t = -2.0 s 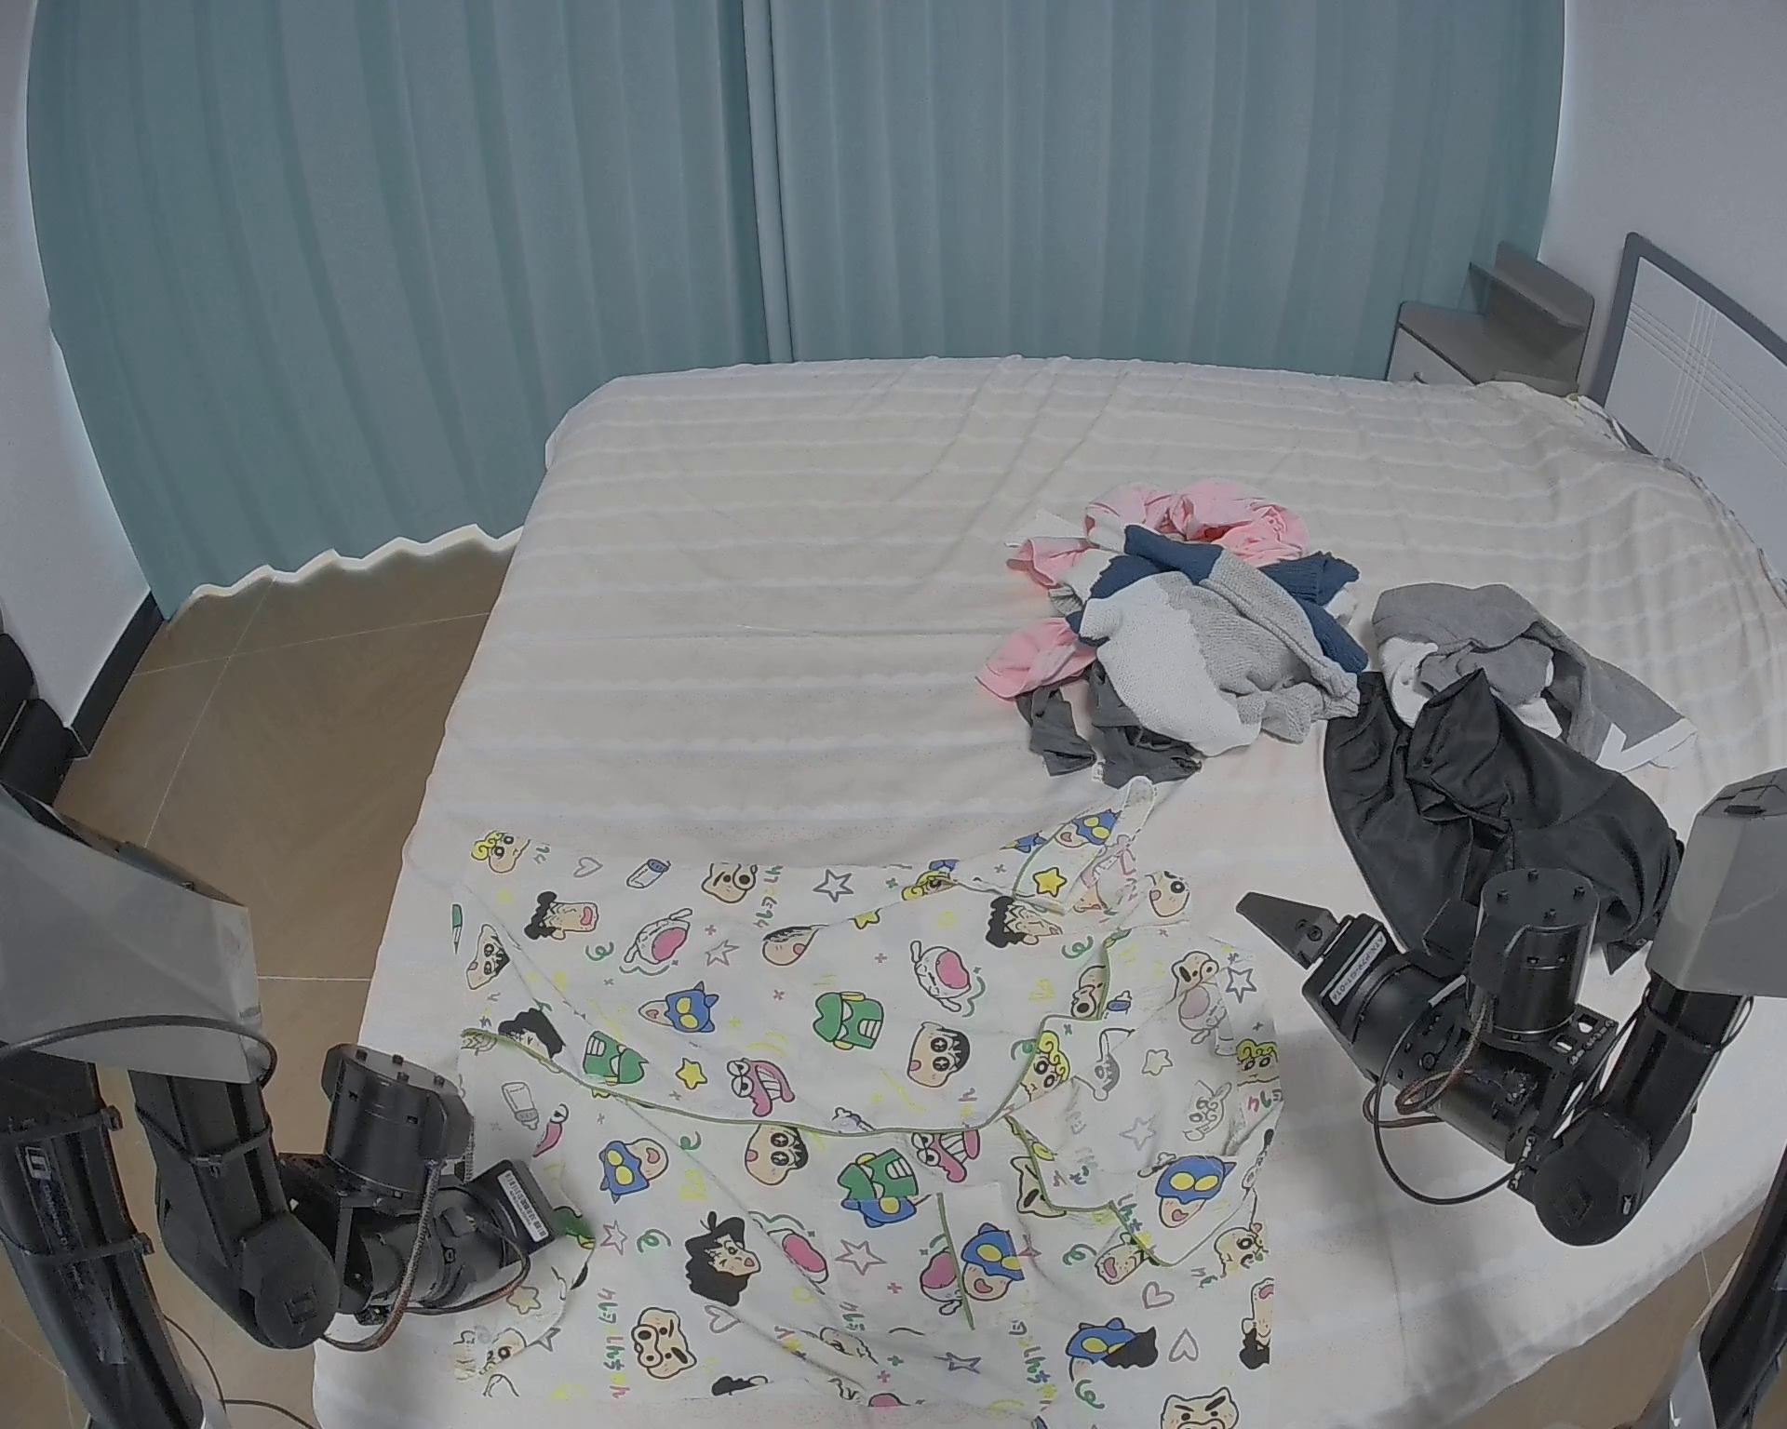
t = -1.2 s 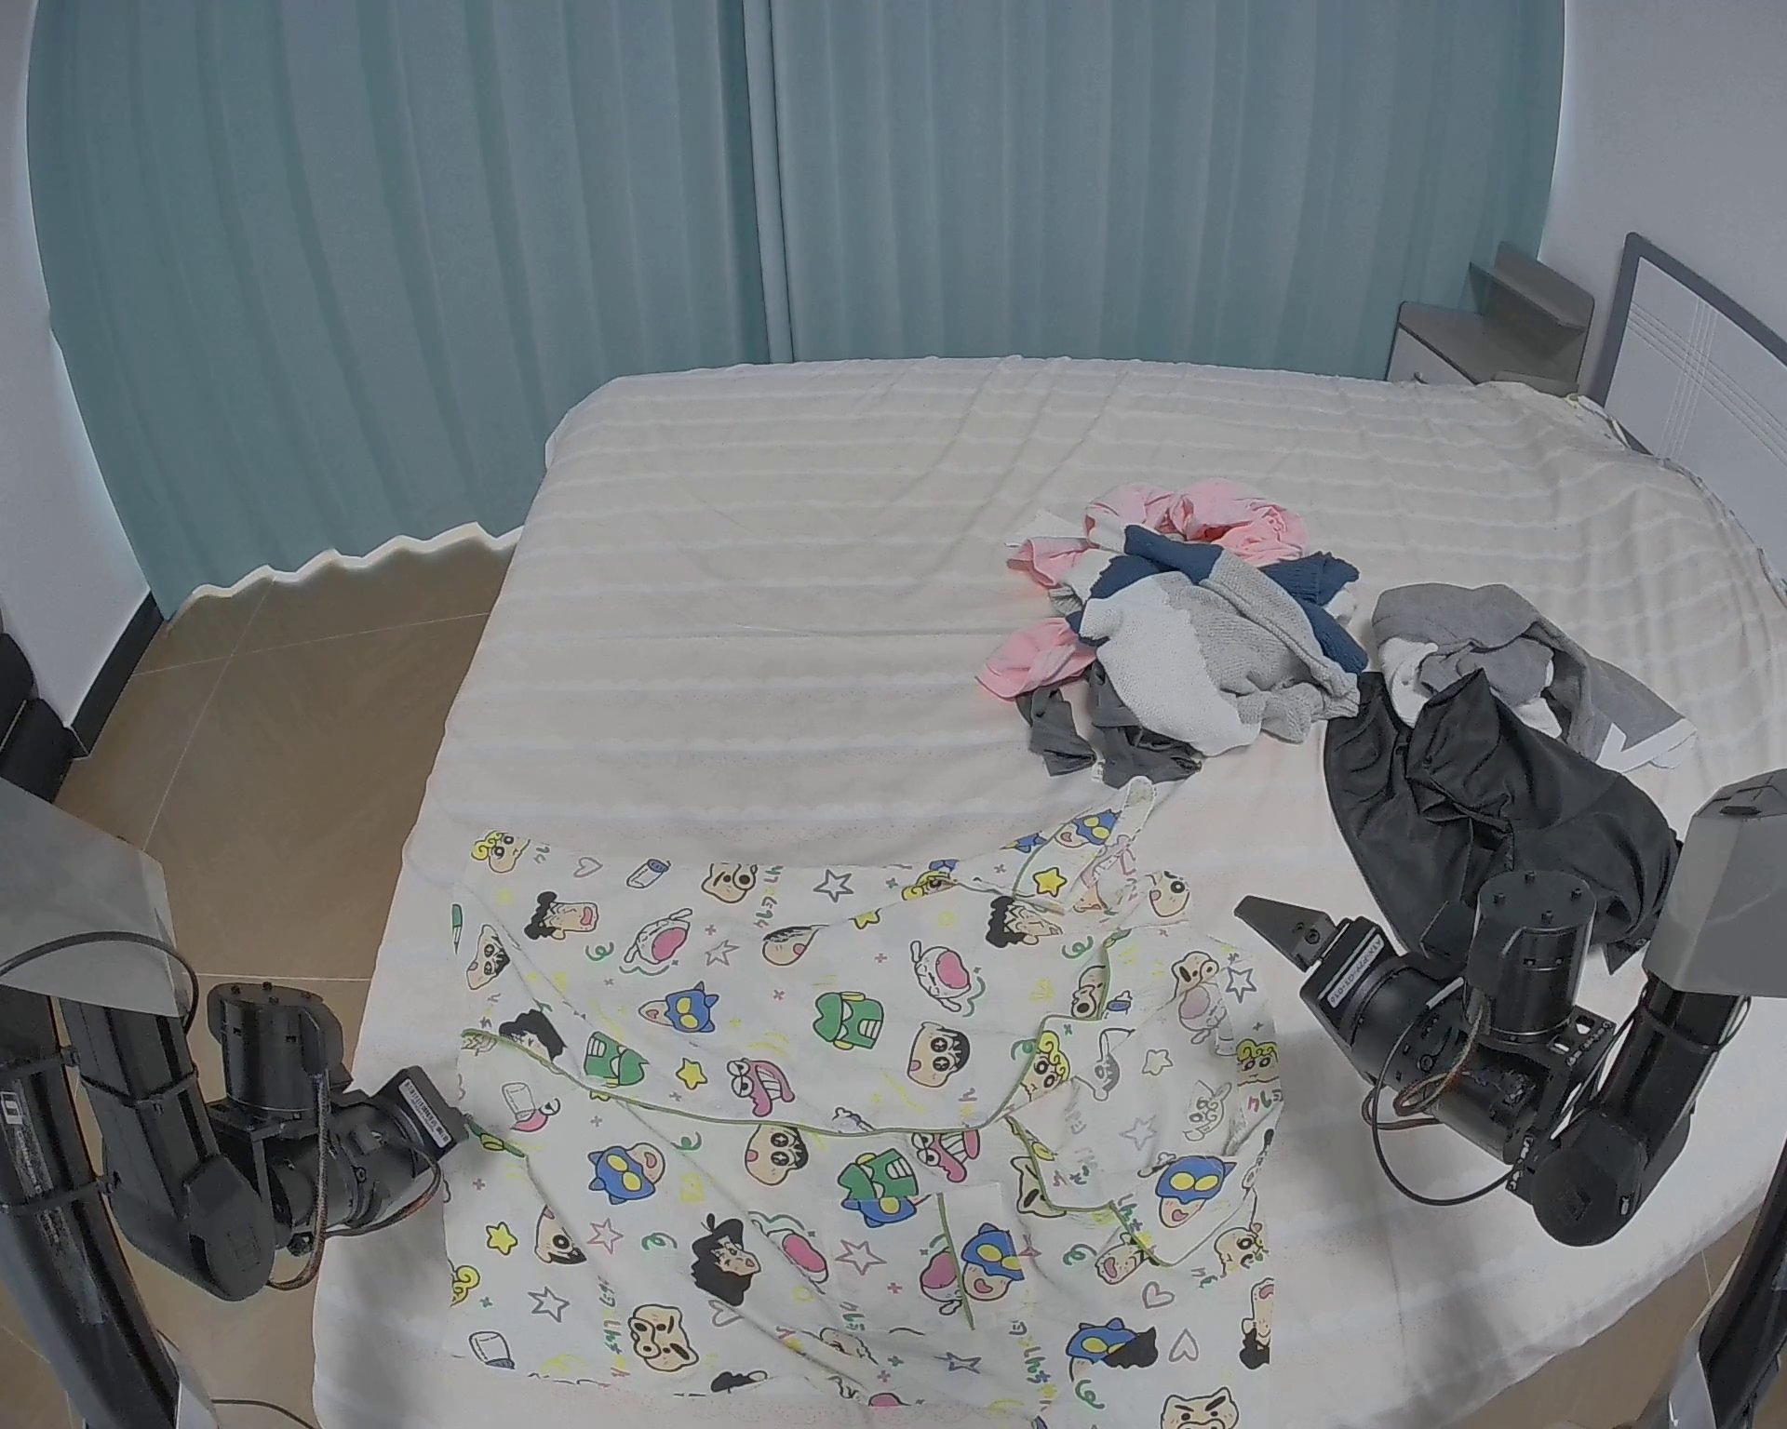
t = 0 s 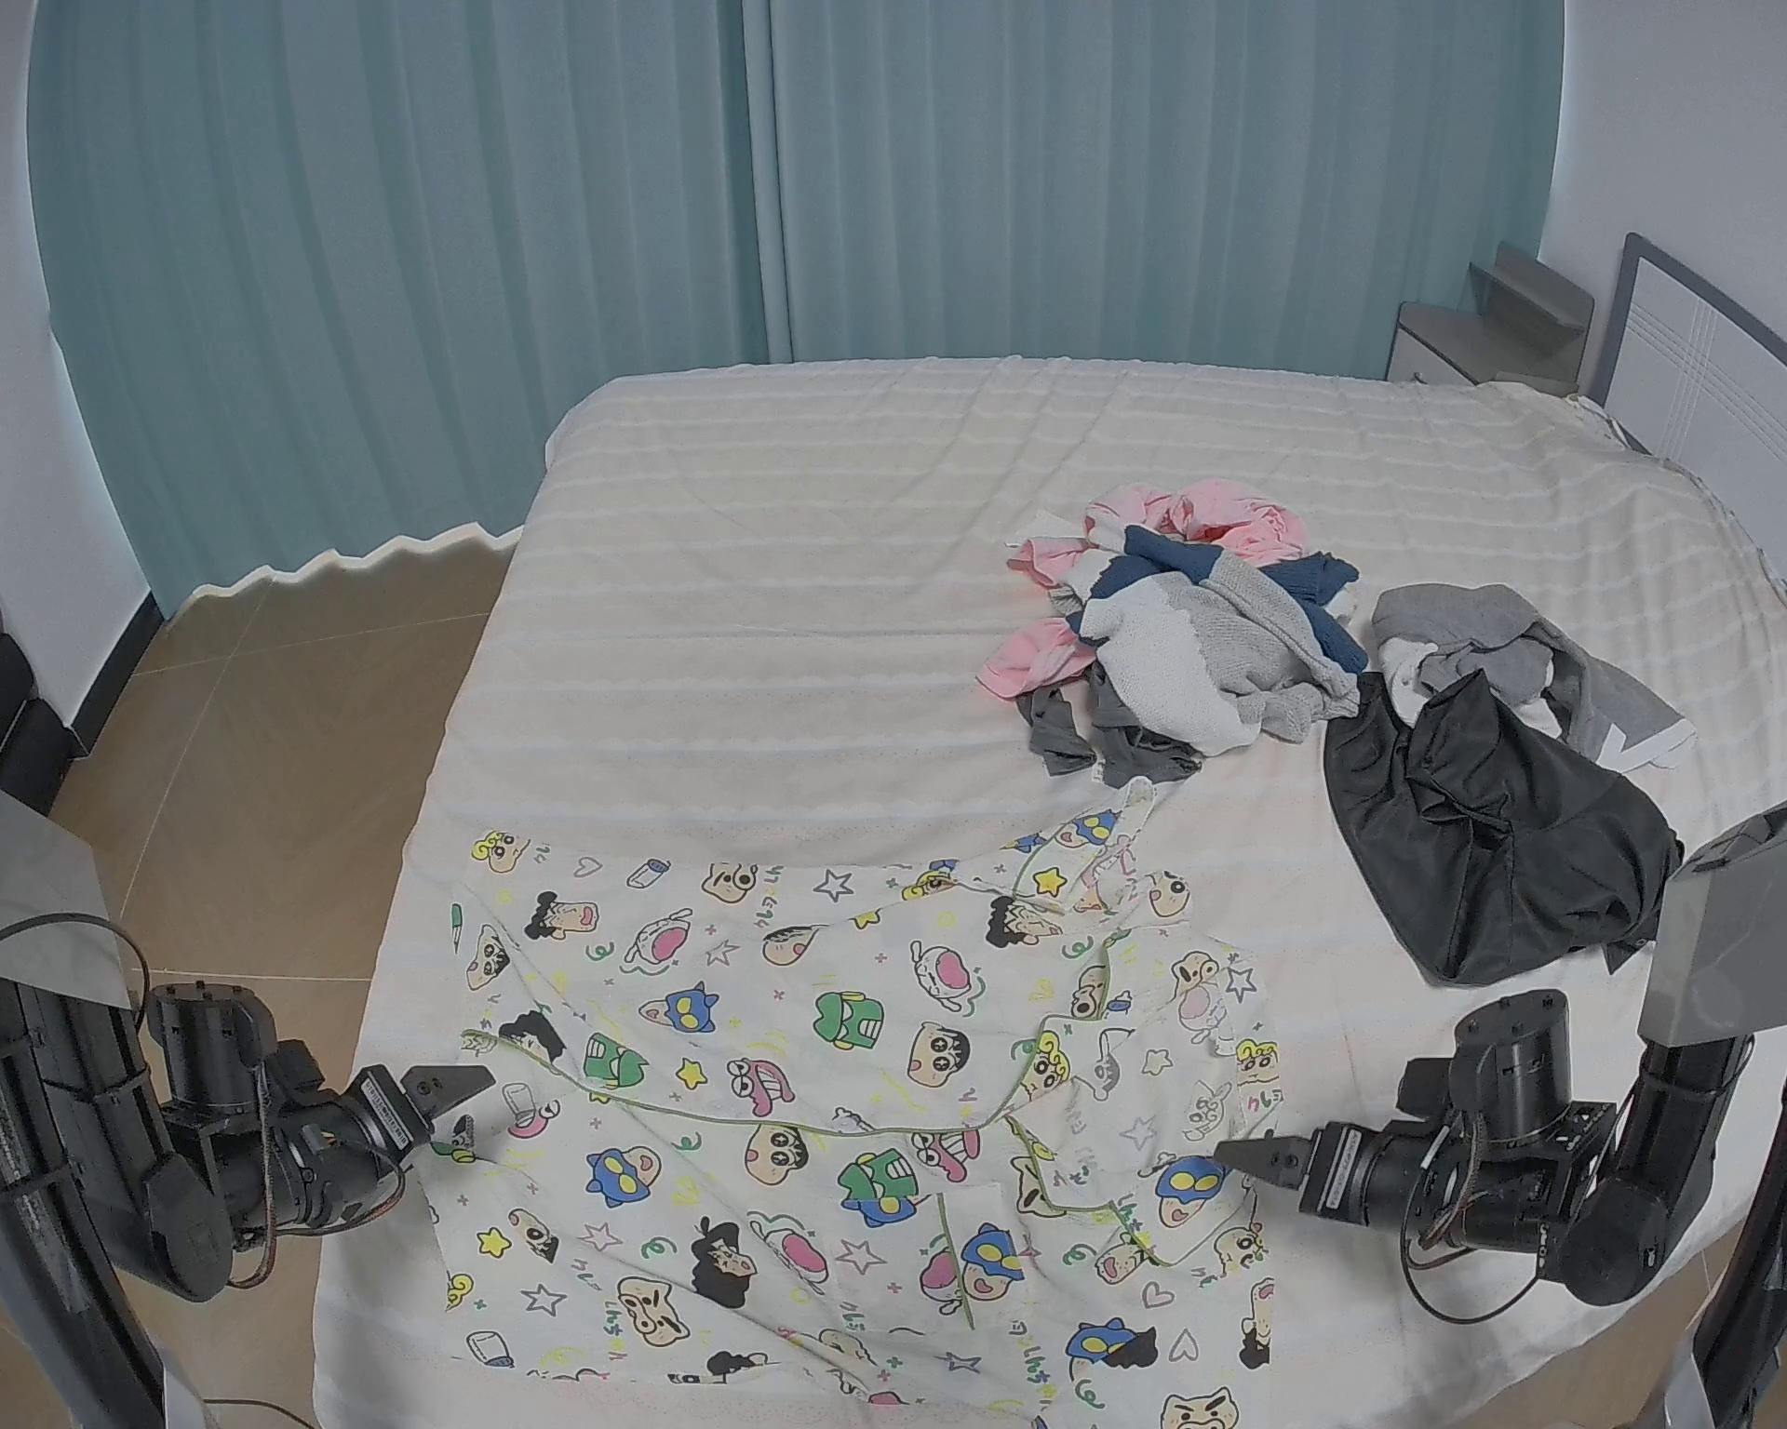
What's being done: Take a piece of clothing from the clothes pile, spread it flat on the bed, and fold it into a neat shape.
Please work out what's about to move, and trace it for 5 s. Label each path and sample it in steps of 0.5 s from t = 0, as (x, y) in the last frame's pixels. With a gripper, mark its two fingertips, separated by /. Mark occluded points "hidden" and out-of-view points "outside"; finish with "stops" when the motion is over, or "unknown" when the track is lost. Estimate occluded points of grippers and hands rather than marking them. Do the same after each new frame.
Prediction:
white cartoon-print pajama shirt: (871, 1128) (874, 1075) (871, 982) (870, 978) (869, 974) (869, 971) (873, 971) (873, 971) (871, 971) (867, 974) (863, 985)
robot's left gripper: (416, 1148)/(480, 1076) (412, 1149)/(475, 1076) (419, 1161)/(482, 1090) (435, 1202)/(506, 1143) (437, 1208)/(508, 1149) (432, 1205)/(505, 1147) (442, 1191)/(514, 1130) (465, 1179)/(542, 1117) (502, 1155)/(509, 1150) (477, 1166)/(482, 1163) (452, 1204)/(458, 1202)
robot's right gripper: (1220, 1135)/(1315, 1161) (1190, 1231)/(1291, 1236) (1172, 1251)/(1274, 1253) (1154, 1235)/(1254, 1243) (1173, 1244)/(1201, 1248) (1228, 1252)/(1232, 1253) (1246, 1249)/(1250, 1250) (1244, 1243)/(1248, 1244) (1242, 1245)/(1246, 1245) (1241, 1263)/(1245, 1264) (1264, 1284)/(1269, 1284)

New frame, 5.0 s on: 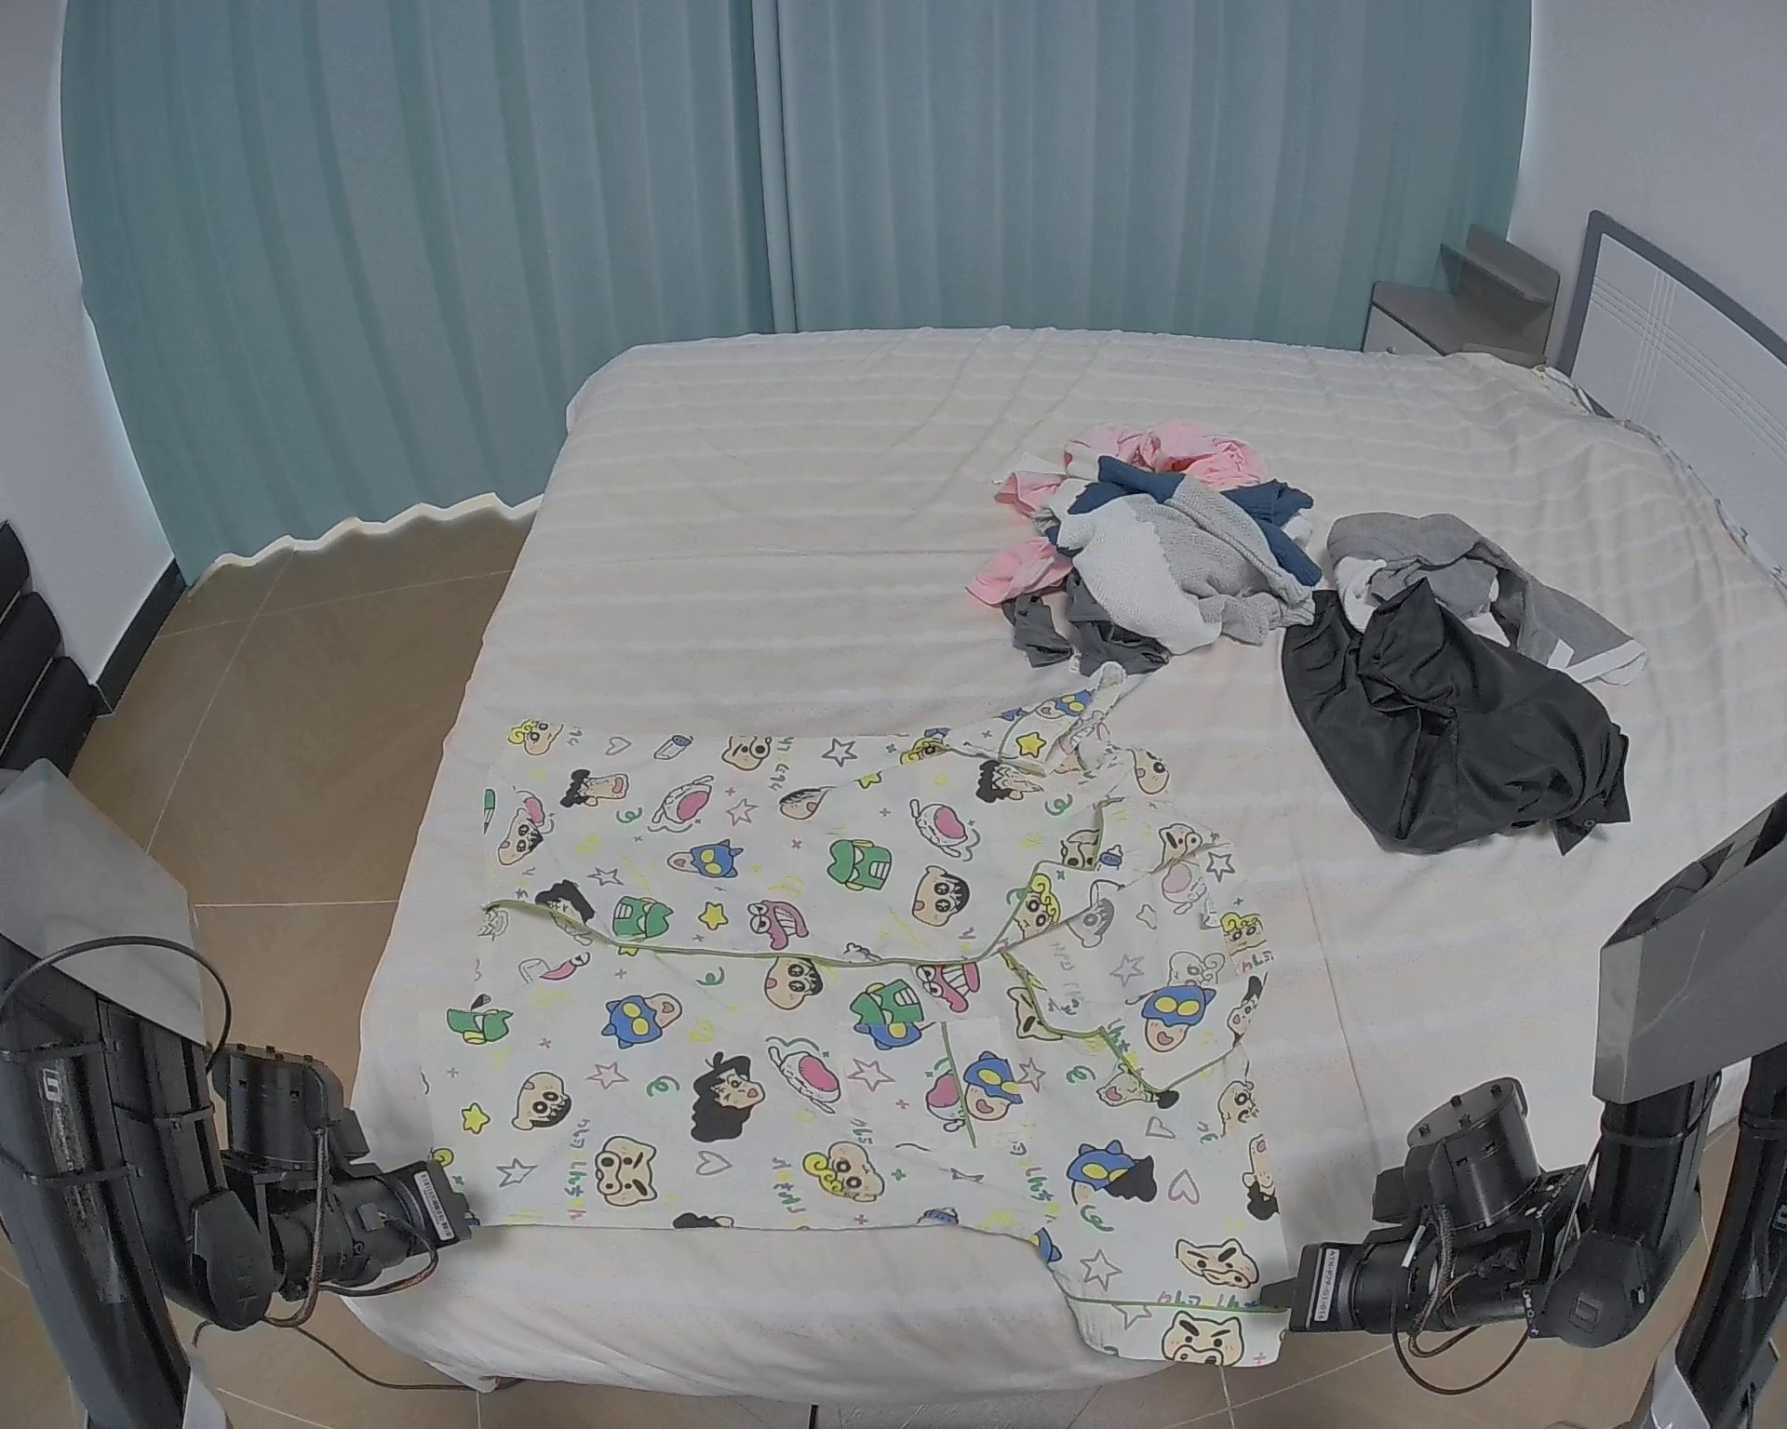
white cartoon-print pajama shirt: (863, 985) (854, 1001) (849, 1010) (849, 1010) (849, 1045) (850, 1102) (851, 1116) (853, 1130) (859, 1139) (872, 1139) (880, 1139)
robot's left gripper: (452, 1204)/(458, 1202) (428, 1268)/(433, 1267) (417, 1278)/(452, 1269) (378, 1205)/(466, 1157) (361, 1104)/(431, 1032) (377, 1112)/(440, 1033) (391, 1131)/(444, 1039) (394, 1138)/(447, 1046) (397, 1143)/(451, 1052) stops
robot's right gripper: (1264, 1284)/(1269, 1284) (1286, 1297)/(1291, 1297) (1268, 1303)/(1304, 1304) (1235, 1252)/(1338, 1265) (1266, 1110)/(1349, 1158) (1258, 979)/(1338, 1045) (1217, 975)/(1303, 1037) (1256, 1021)/(1260, 1024) (1306, 1016)/(1310, 1018) (1336, 1012)/(1339, 1014) (1330, 976)/(1390, 1017)

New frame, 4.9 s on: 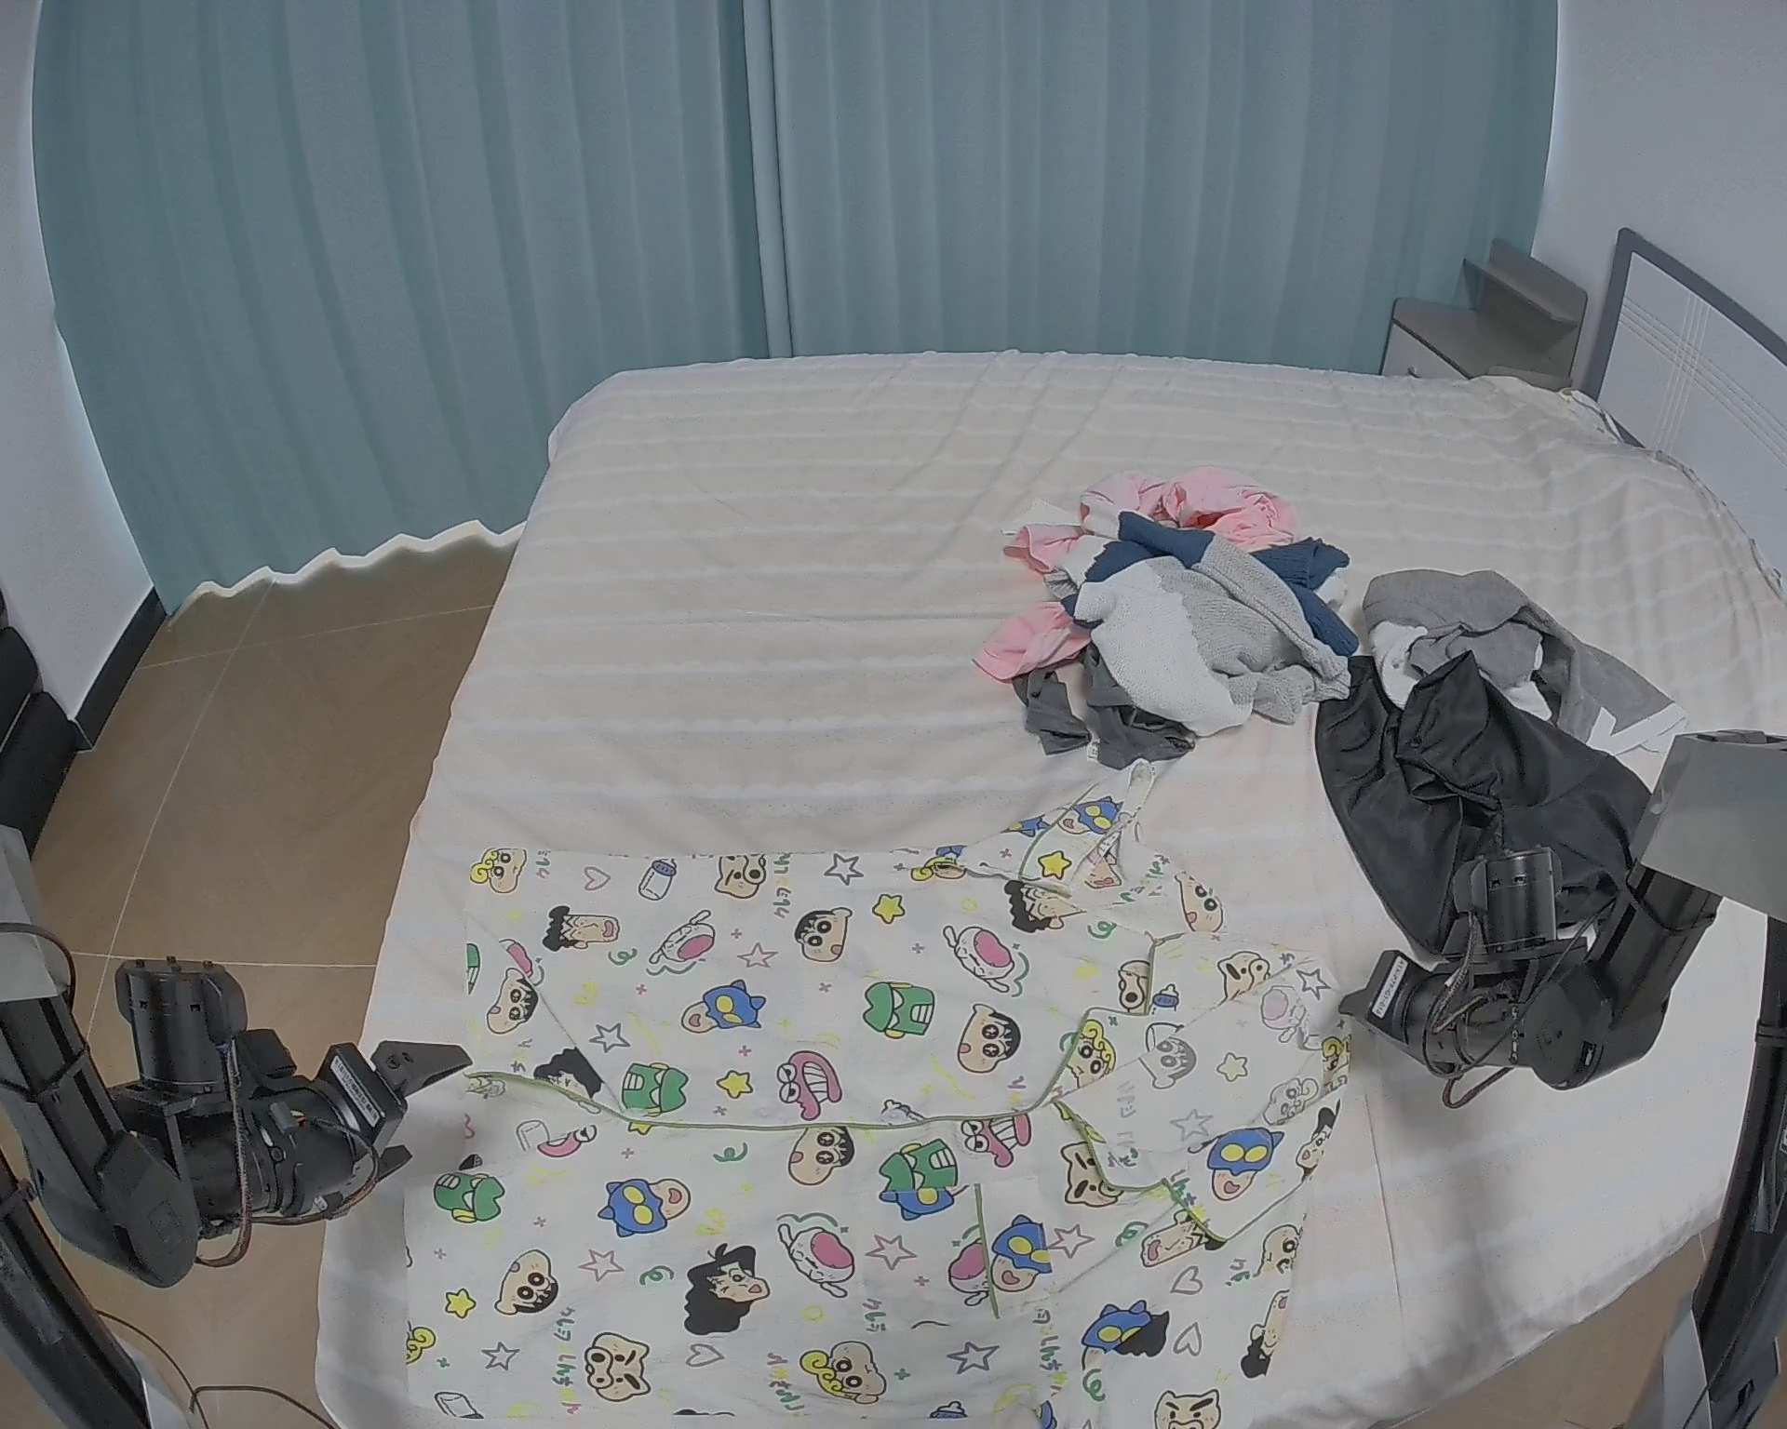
white cartoon-print pajama shirt: (880, 1139) (880, 1139) (880, 1145) (880, 1164) (880, 1175) (880, 1175) (880, 1175) (880, 1173) (880, 1169) (880, 1169) (880, 1100)
robot's right gripper: (1343, 992)/(1371, 1010) (1284, 900)/(1365, 967) (1148, 828)/(1228, 915) (1091, 784)/(1170, 873) (1046, 806)/(1116, 904) (1020, 806)/(1090, 900) (1018, 808)/(1089, 898) (987, 735)/(1057, 827) (976, 671)/(1042, 765) (1017, 696)/(1097, 787) (1085, 853)/(1184, 928)

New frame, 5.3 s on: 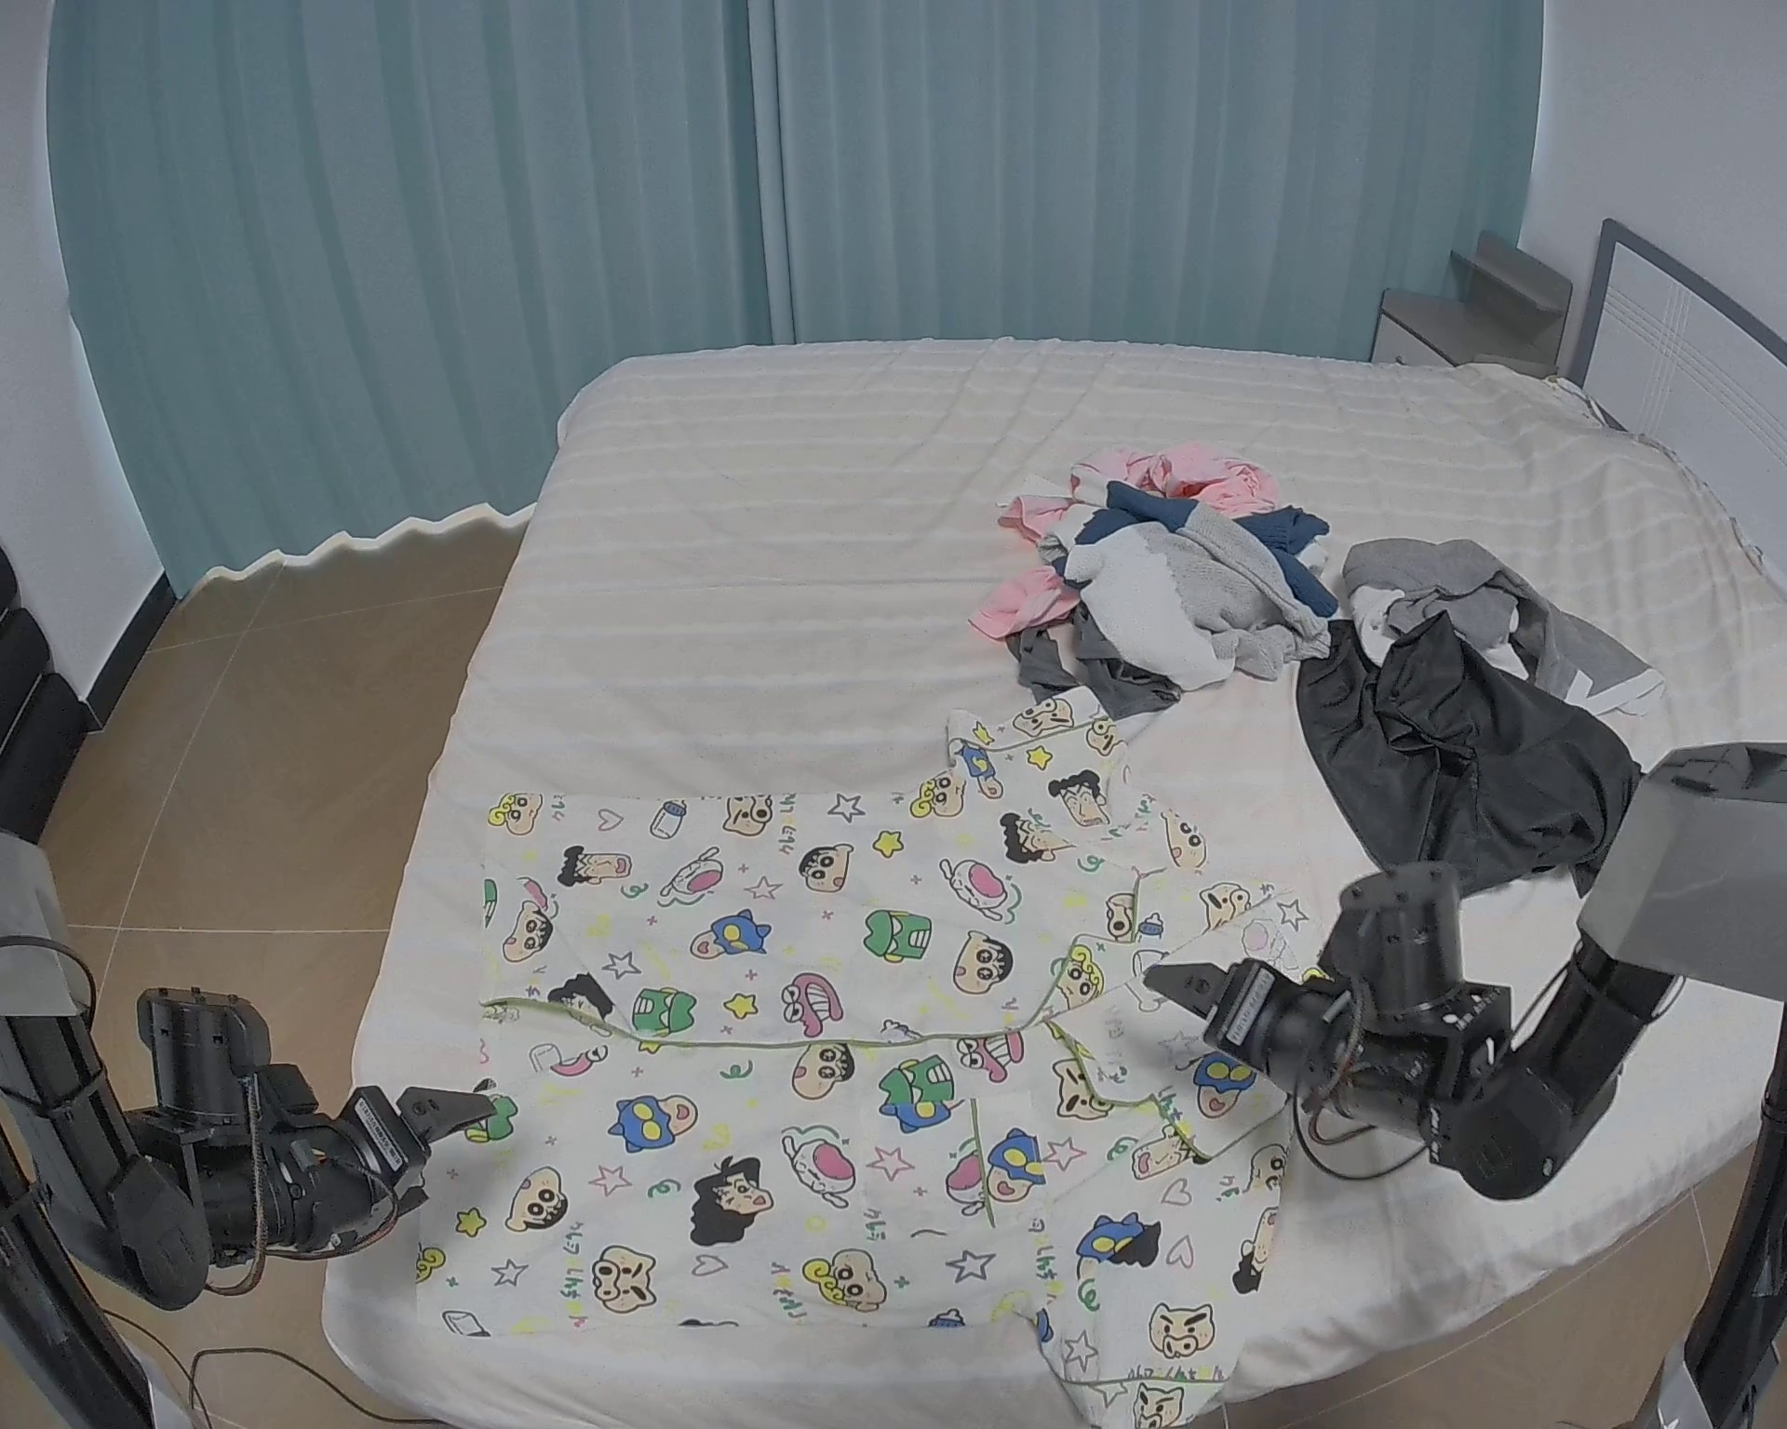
white cartoon-print pajama shirt: (880, 1058) (882, 995) stops
robot's left gripper: (419, 1189)/(482, 1106) (396, 1234)/(483, 1192) (419, 1255)/(508, 1216) (439, 1224)/(522, 1172) (485, 1198)/(492, 1194) (477, 1183)/(480, 1180) (472, 1180)/(475, 1177) (474, 1182)/(477, 1179) (474, 1183)/(477, 1180) (472, 1189)/(475, 1186) (446, 1219)/(450, 1217)
robot's right gripper: (1153, 962)/(1248, 1022) (1261, 1080)/(1346, 1126) (1272, 1085)/(1358, 1133) (1269, 1092)/(1357, 1138) (1238, 1156)/(1332, 1193) (1179, 1217)/(1278, 1243) (1128, 1266)/(1234, 1273) (1107, 1265)/(1213, 1266) (1166, 1272)/(1171, 1272) (1200, 1263)/(1205, 1264) (1205, 1246)/(1209, 1247)

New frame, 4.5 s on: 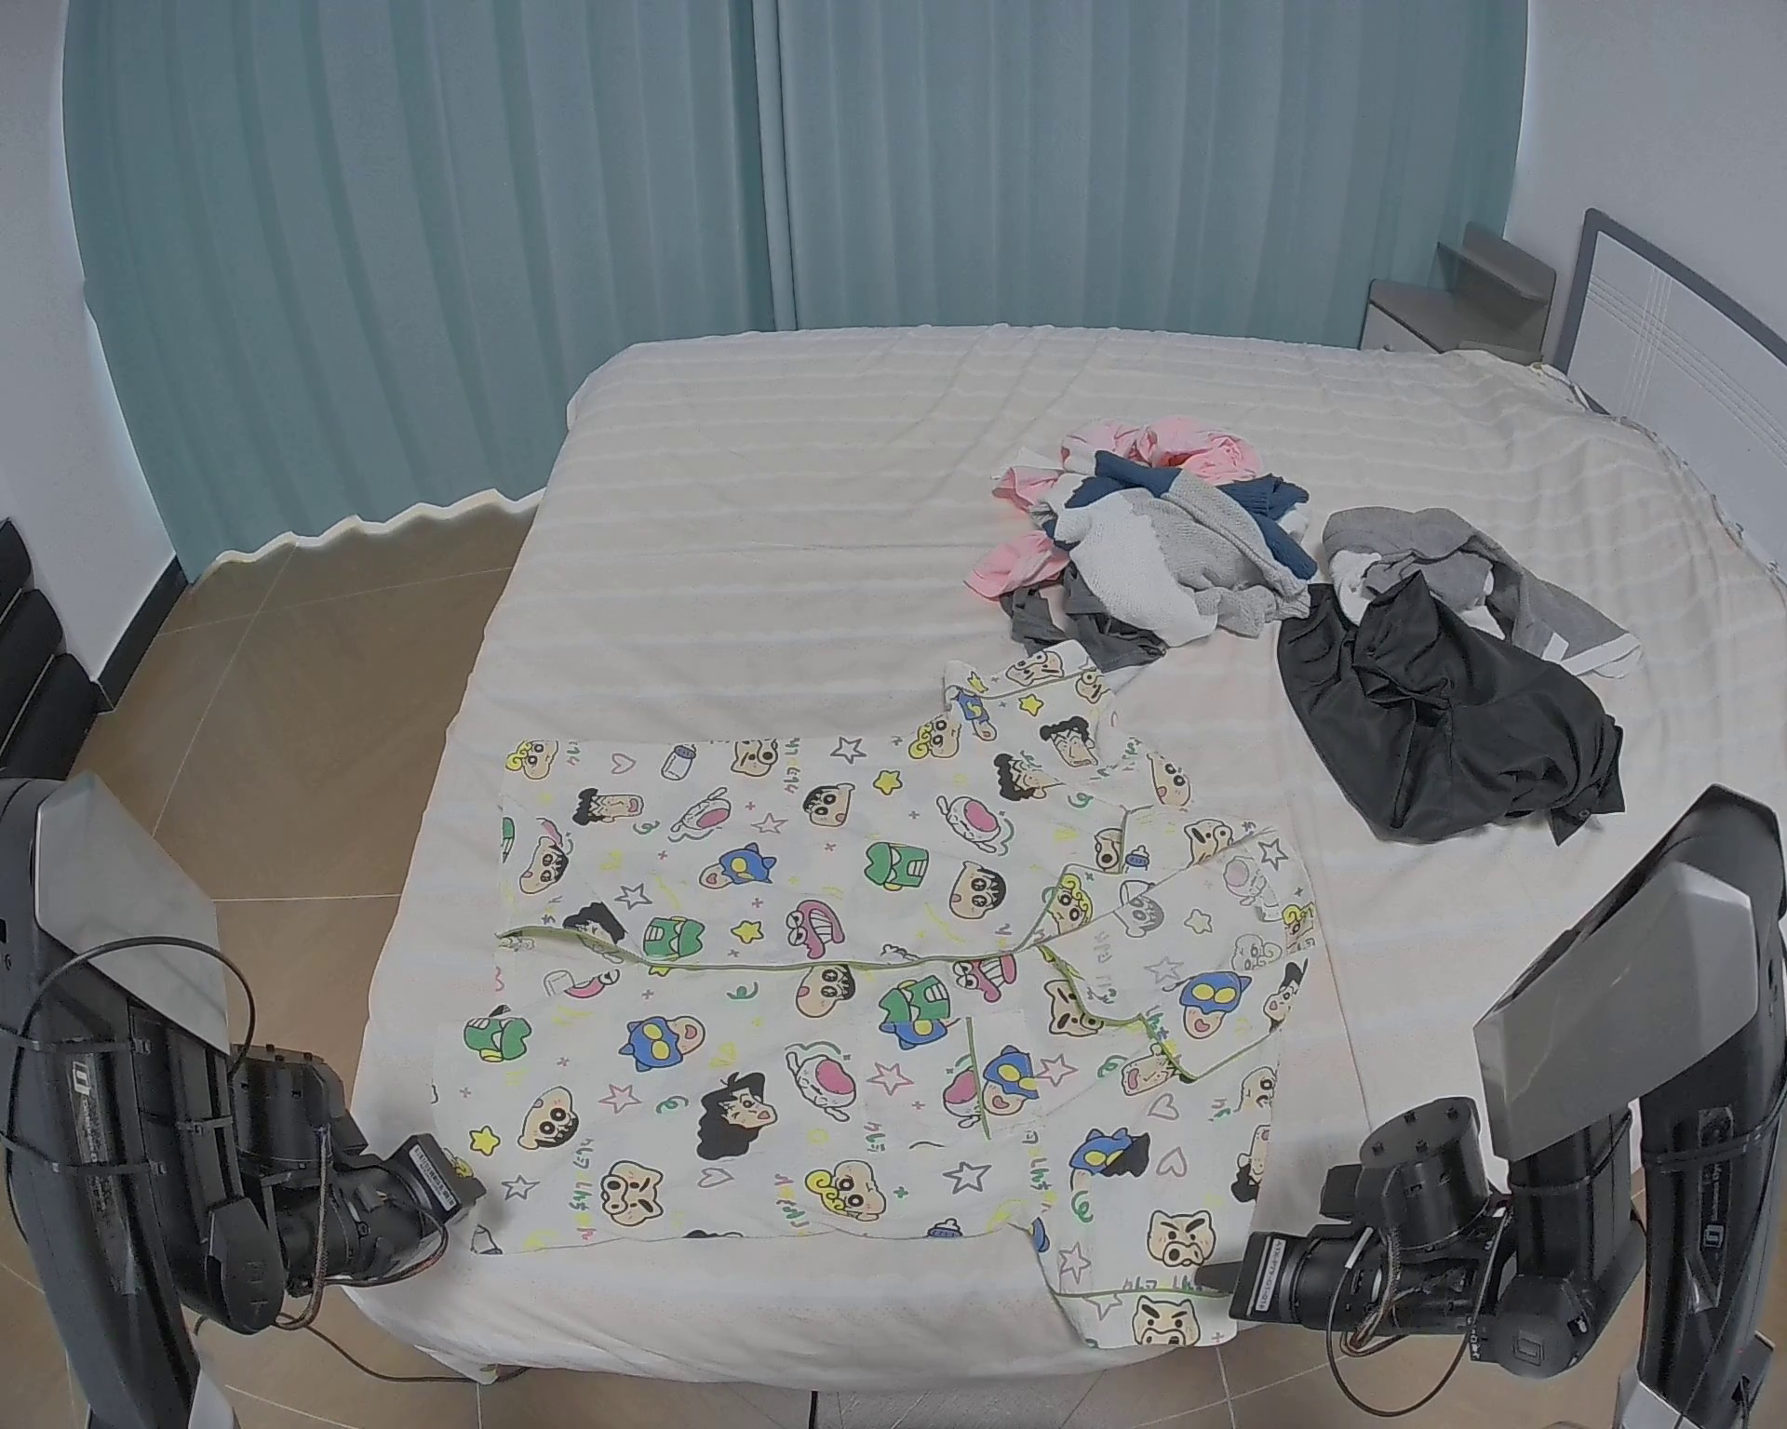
robot's left gripper: (472, 1189)/(475, 1186) (446, 1219)/(450, 1217) (432, 1231)/(436, 1229) (424, 1244)/(427, 1242) (408, 1243)/(470, 1211) (448, 1213)/(534, 1166) (496, 1204)/(504, 1200) (475, 1234)/(479, 1232) (448, 1260)/(452, 1258) (438, 1251)/(446, 1247) (419, 1287)/(508, 1233)
robot's right gripper: (1200, 1263)/(1205, 1264) (1205, 1246)/(1209, 1247) (1216, 1254)/(1220, 1255) (1225, 1260)/(1229, 1261) (1221, 1260)/(1225, 1261) (1218, 1258)/(1223, 1259) (1218, 1253)/(1223, 1254) (1234, 1269)/(1239, 1270) (1259, 1291)/(1264, 1292) (1270, 1280)/(1275, 1281) (1269, 1276)/(1274, 1277)

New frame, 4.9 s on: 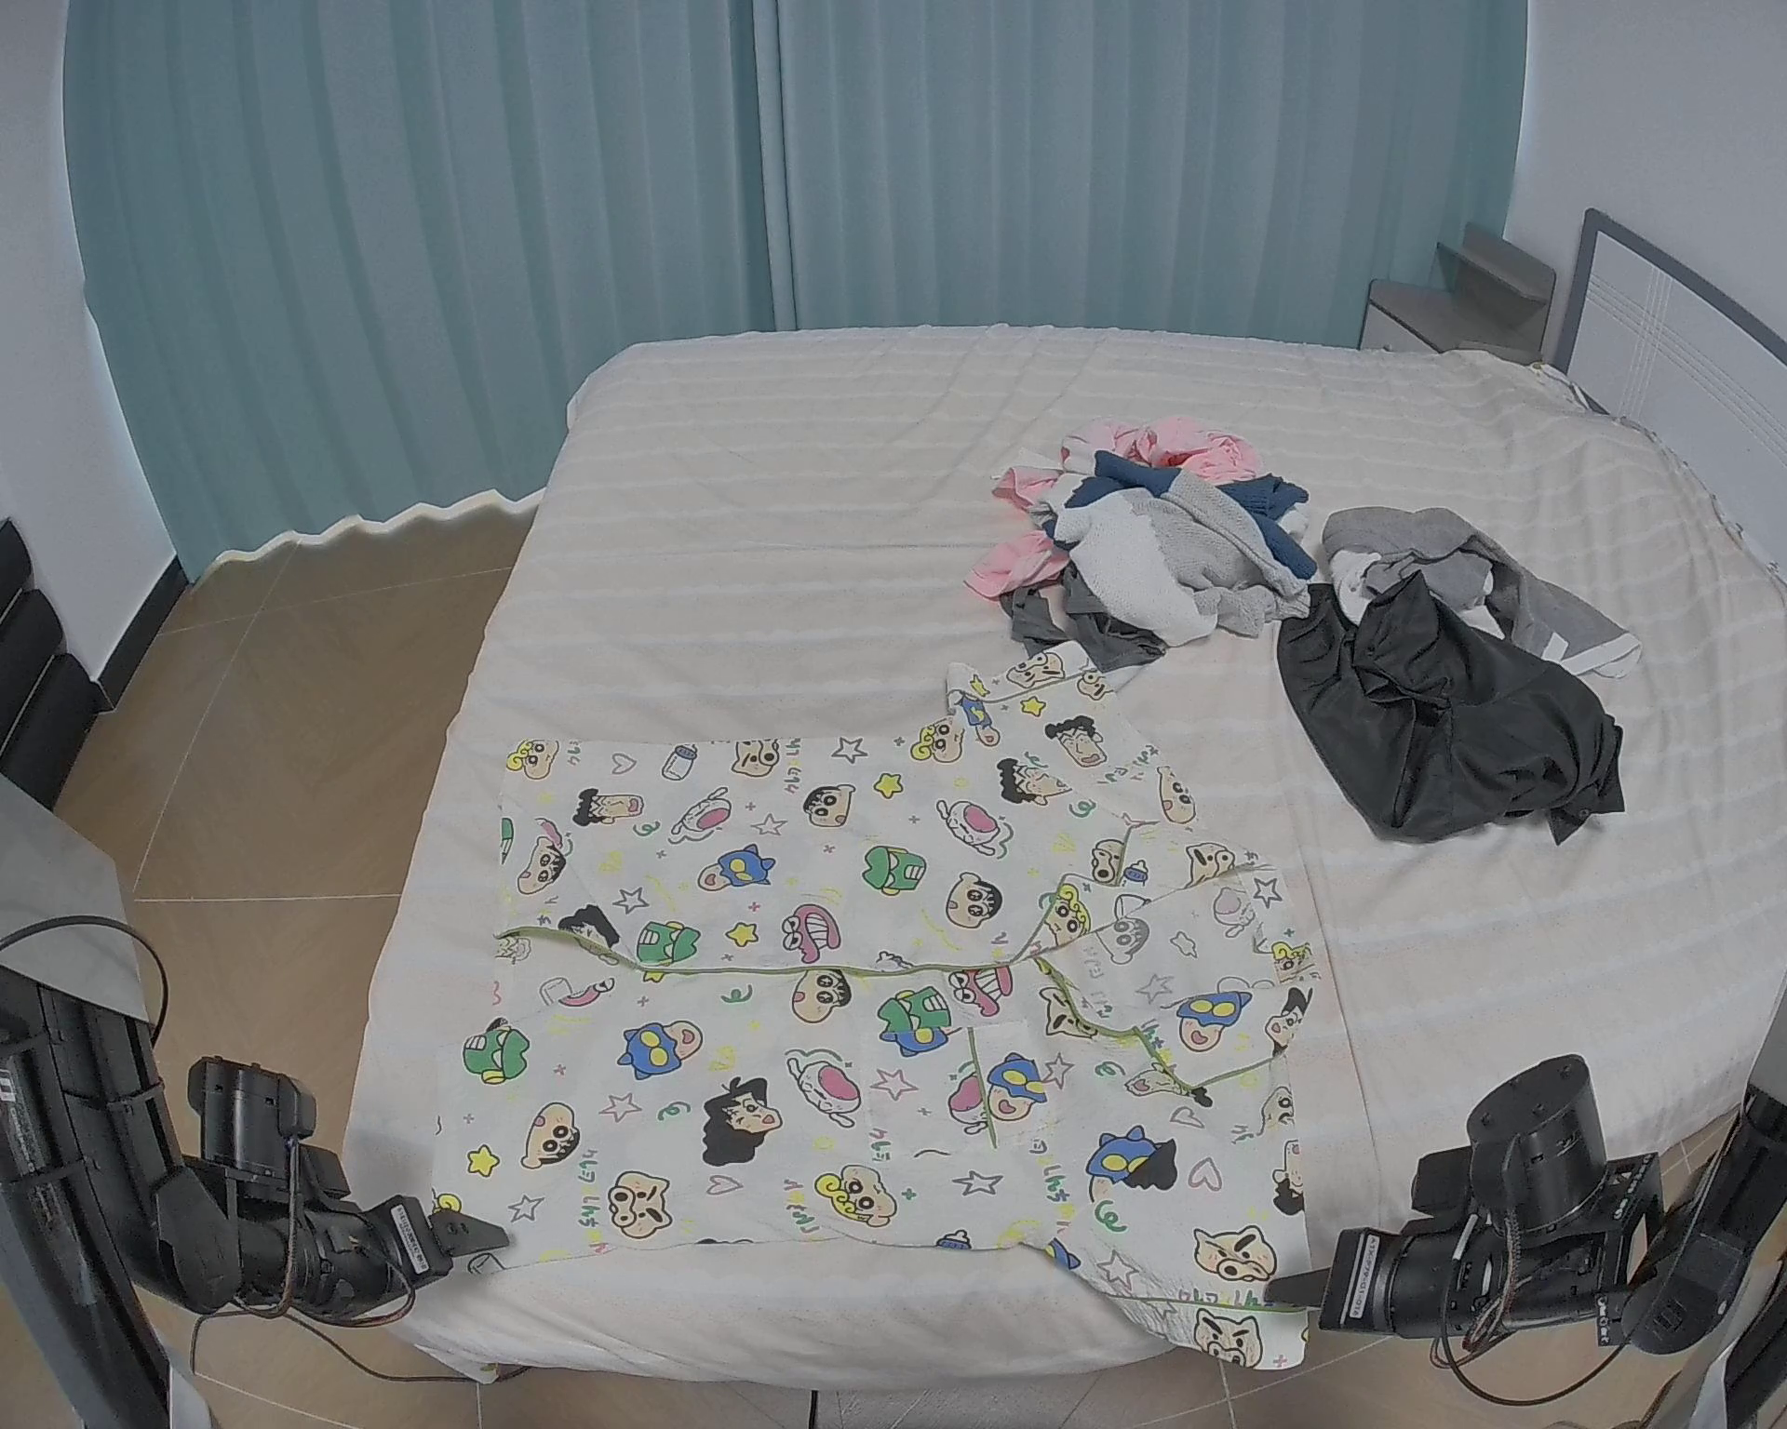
robot's left gripper: (410, 1285)/(500, 1240) (457, 1263)/(544, 1190) (470, 1218)/(549, 1145) (496, 1206)/(501, 1202) (473, 1251)/(478, 1248) stops
robot's right gripper: (1269, 1277)/(1274, 1278) (1270, 1273)/(1275, 1273) (1271, 1269)/(1275, 1269) (1276, 1264)/(1280, 1264) (1301, 1303)/(1305, 1303) (1292, 1311)/(1300, 1312) (1156, 1282)/(1265, 1276) (1114, 1314)/(1226, 1284) (1089, 1291)/(1204, 1257) (1137, 1267)/(1153, 1262) (1192, 1289)/(1200, 1286)

